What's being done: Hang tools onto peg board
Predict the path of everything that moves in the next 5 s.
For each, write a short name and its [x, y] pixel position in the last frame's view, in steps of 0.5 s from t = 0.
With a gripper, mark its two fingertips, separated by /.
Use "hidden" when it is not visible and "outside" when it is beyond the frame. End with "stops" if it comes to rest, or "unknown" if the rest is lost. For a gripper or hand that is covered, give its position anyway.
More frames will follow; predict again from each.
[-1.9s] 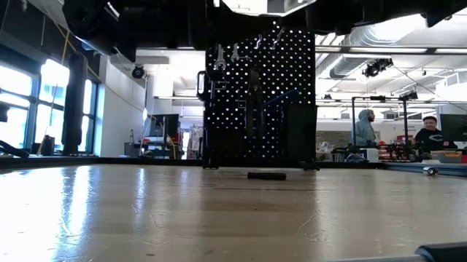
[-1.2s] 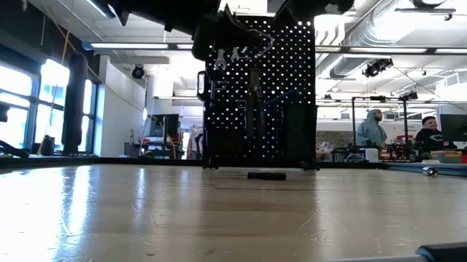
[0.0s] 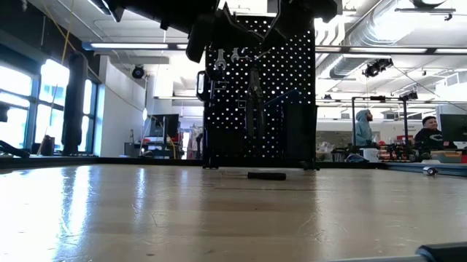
metal peg hook: [262, 44] [266, 44] hidden hidden hidden [287, 33] [290, 36] [289, 36] [290, 38] stops
robot's left gripper: [258, 43]/[258, 43] [257, 40]/[257, 42] [237, 36]/[240, 43] [230, 94]/[227, 100] stops
robot's right gripper: [264, 48]/[264, 47] [271, 49]/[271, 49] [289, 6]/[289, 6] [296, 1]/[296, 1] [294, 30]/[294, 30] [292, 36]/[292, 36] [294, 37]/[294, 37] [292, 37]/[292, 37] [295, 39]/[295, 39] stops

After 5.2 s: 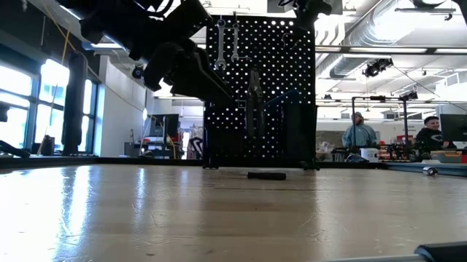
metal peg hook: [291, 40] [290, 41] [290, 41] [289, 42] [285, 42] [285, 44] [285, 46] [285, 46] [286, 50] stops
robot's right gripper: [295, 41]/[295, 41] [294, 42]/[294, 42] [293, 41]/[293, 41] [292, 47]/[292, 47] [288, 45]/[288, 45] [289, 48]/[289, 48] [288, 49]/[288, 49] [289, 50]/[289, 50] [289, 50]/[288, 48] [291, 45]/[291, 44] [303, 26]/[303, 25]

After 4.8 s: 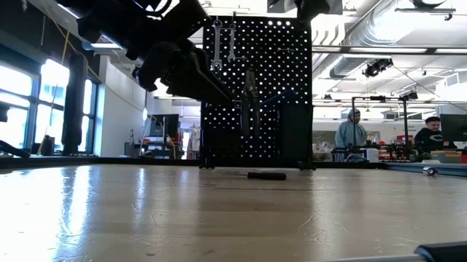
robot's left gripper: [230, 97]/[226, 102] [227, 101]/[222, 107] [227, 104]/[220, 107] [232, 99]/[224, 99] [244, 140]/[237, 146] [246, 126]/[240, 132] [244, 112]/[238, 119] [243, 116]/[238, 122] [243, 117]/[238, 123] [246, 113]/[243, 117] [247, 111]/[245, 115]
robot's right gripper: [297, 35]/[296, 33] [313, 5]/[313, 5] outside [432, 80]/[423, 83] [360, 76]/[358, 75] [314, 94]/[315, 92] [297, 59]/[297, 60] [285, 92]/[285, 90] [283, 87]/[282, 85] [285, 81]/[284, 80] [281, 94]/[280, 93]

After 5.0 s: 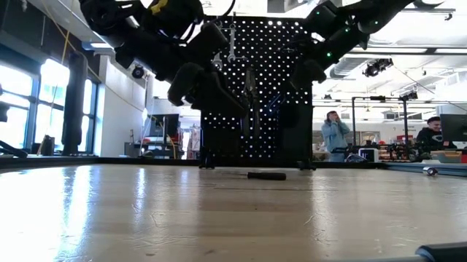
blue-handled screwdriver: [274, 101] [276, 100] [275, 100] [276, 99] [277, 98] [277, 98] [277, 97] [277, 88] [280, 62] [278, 44] [292, 3]
robot's right gripper: [281, 94]/[280, 93] [292, 105]/[290, 104] [282, 80]/[282, 79] [282, 93]/[282, 91] [288, 100]/[287, 98] [285, 102]/[284, 101] [283, 102]/[282, 102] [282, 99]/[281, 99] [287, 68]/[287, 68] [288, 47]/[288, 47] outside

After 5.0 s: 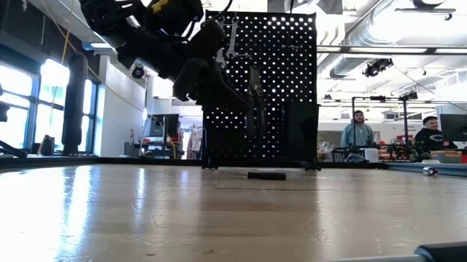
blue-handled screwdriver: [292, 3] [289, 2] [291, 2] [293, 9] [295, 20] [290, 31] [290, 39] stops
black-handled screwdriver: [258, 175] [258, 175] [258, 175] [258, 175] [258, 175] [258, 175] [258, 175] [258, 175] [258, 175] [258, 175] [258, 160]
robot's left gripper: [250, 107]/[248, 110] [251, 105]/[250, 107] [250, 106]/[249, 108] [250, 107]/[249, 109] [250, 106]/[249, 109] [252, 103]/[251, 105] [248, 110]/[246, 112] [235, 121]/[227, 122] [236, 154]/[228, 158] [241, 179]/[239, 180] [237, 171]/[237, 171]
robot's right gripper: outside outside outside [293, 15]/[293, 15] [299, 22]/[299, 22] [296, 35]/[296, 35] [295, 37]/[294, 38] outside outside outside outside

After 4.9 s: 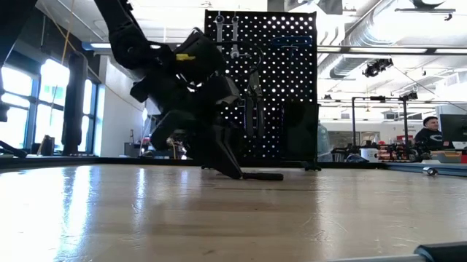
black-handled screwdriver: [255, 176] [266, 97] [277, 37] [273, 9] [270, 5] [268, 6] [268, 6] [267, 7] [267, 7] [268, 7] hidden
robot's left gripper: [237, 178]/[237, 178] [248, 107]/[248, 107] [265, 45]/[265, 45] [270, 12]/[270, 12] [269, 7]/[269, 7] [269, 5]/[269, 5] [269, 5]/[269, 5] [269, 8]/[269, 8] [269, 9]/[269, 9] [269, 15]/[269, 13] [230, 21]/[229, 18]

